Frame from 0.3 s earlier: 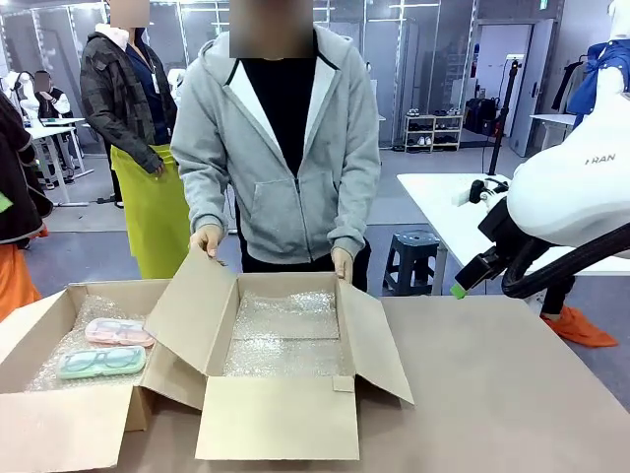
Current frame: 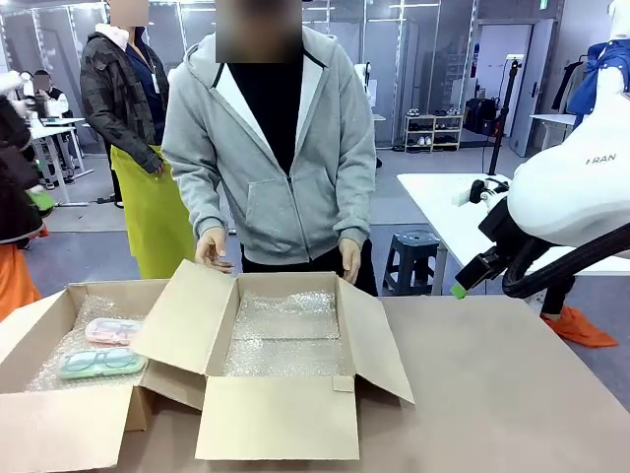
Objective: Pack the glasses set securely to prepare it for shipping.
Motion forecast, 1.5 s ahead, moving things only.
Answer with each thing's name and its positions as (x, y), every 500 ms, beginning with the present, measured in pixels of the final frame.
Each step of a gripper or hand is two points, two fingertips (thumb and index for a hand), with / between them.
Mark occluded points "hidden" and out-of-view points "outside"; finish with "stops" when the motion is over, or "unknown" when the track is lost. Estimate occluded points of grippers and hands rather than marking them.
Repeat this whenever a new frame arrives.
human hand on the left: (222, 254)/(203, 264) (243, 259)/(242, 269) (260, 266)/(255, 275) (274, 272)/(265, 280)
human hand on the right: (346, 269)/(350, 283) (428, 216)/(431, 230) (412, 235)/(414, 244) (399, 250)/(401, 256)
robot's left gripper: (52, 208)/(43, 202) (94, 232)/(79, 216) (90, 241)/(75, 225) (91, 242)/(77, 226)

